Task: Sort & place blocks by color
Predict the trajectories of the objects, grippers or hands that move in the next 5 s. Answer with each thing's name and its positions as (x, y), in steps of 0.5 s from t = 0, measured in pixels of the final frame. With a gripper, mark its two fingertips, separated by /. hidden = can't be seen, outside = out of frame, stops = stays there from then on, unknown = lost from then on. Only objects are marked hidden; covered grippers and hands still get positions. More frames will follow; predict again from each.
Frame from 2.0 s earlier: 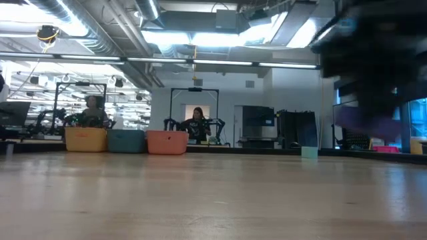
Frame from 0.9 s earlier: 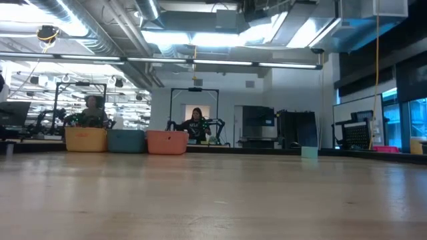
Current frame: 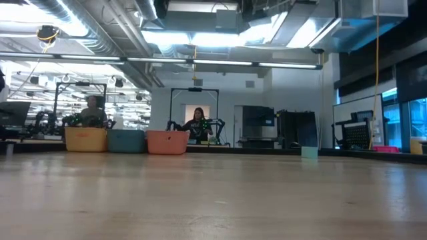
long purple block: hidden hidden hidden hidden hidden hidden hidden hidden (150, 48) (141, 97) (135, 129)
robot's left gripper: outside outside outside outside outside outside outside outside (155, 63)/(157, 62) (151, 125)/(154, 125) (144, 129)/(146, 129)
robot's right gripper: outside outside outside outside outside outside/(257, 17) outside/(266, 4) outside/(266, 3) outside/(266, 7) outside/(266, 8) outside/(266, 10)

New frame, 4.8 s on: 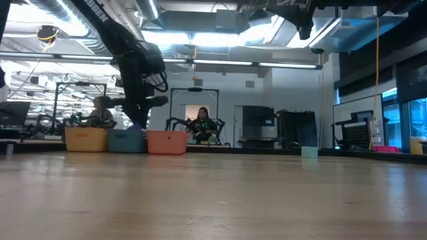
robot's left gripper: (142, 128)/(144, 128) (138, 136)/(141, 135) (139, 137)/(145, 136) (162, 76)/(167, 72) outside outside outside outside outside outside (86, 5)/outside
robot's right gripper: outside/(266, 9) outside/(266, 10) outside/(266, 10) outside/(266, 10) outside/(266, 10) outside/(266, 8) outside/(266, 6) outside/(267, 2) outside/(267, 1) outside outside

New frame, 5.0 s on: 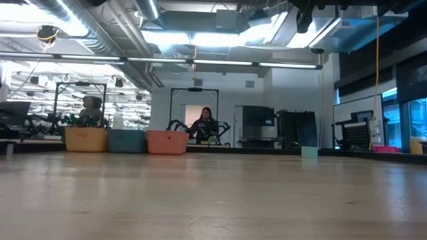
robot's left gripper: (86, 5)/outside outside outside outside outside outside outside outside outside outside outside

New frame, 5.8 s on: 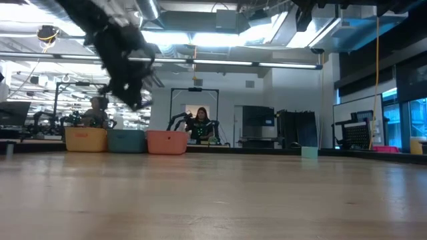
small dark purple block: (137, 107) (129, 127) hidden hidden hidden hidden hidden hidden hidden hidden hidden
robot's left gripper: (136, 111)/(141, 109) (129, 127)/(134, 126) (132, 135)/(137, 135) (128, 141)/(136, 141) (139, 116)/(145, 115) (168, 14)/(170, 5) outside outside outside outside outside
robot's right gripper: outside outside outside outside outside outside outside outside outside outside/(267, 16) (281, 50)/(293, 59)

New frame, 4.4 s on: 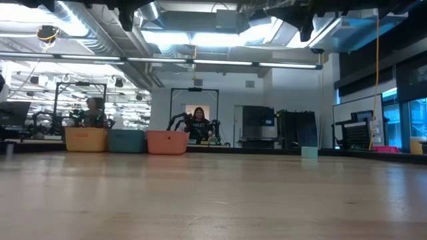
light green cube: (310, 153) (310, 153) (310, 153) (310, 153) (304, 146) (274, 110) (256, 89) hidden hidden hidden hidden
robot's left gripper: outside outside outside (165, 1)/(165, 1) (165, 1)/(165, 1) (165, 1)/(165, 1) (165, 1)/(165, 1) outside outside outside outside
robot's right gripper: outside/(267, 13) (273, 37)/(283, 50) (301, 109)/(315, 109) (302, 148)/(316, 146) (301, 152)/(314, 151) (296, 137)/(303, 137) (238, 36)/(239, 47) outside outside outside outside

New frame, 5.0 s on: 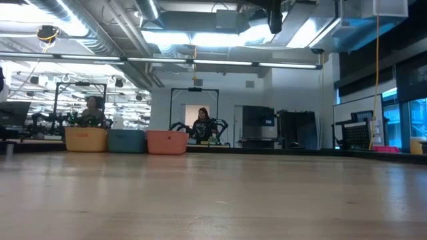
robot's left gripper: outside outside outside outside outside outside outside outside outside outside (168, 21)/(171, 15)
robot's right gripper: outside outside outside outside outside outside/(232, 5) outside/(246, 5) outside/(276, 6) outside outside outside

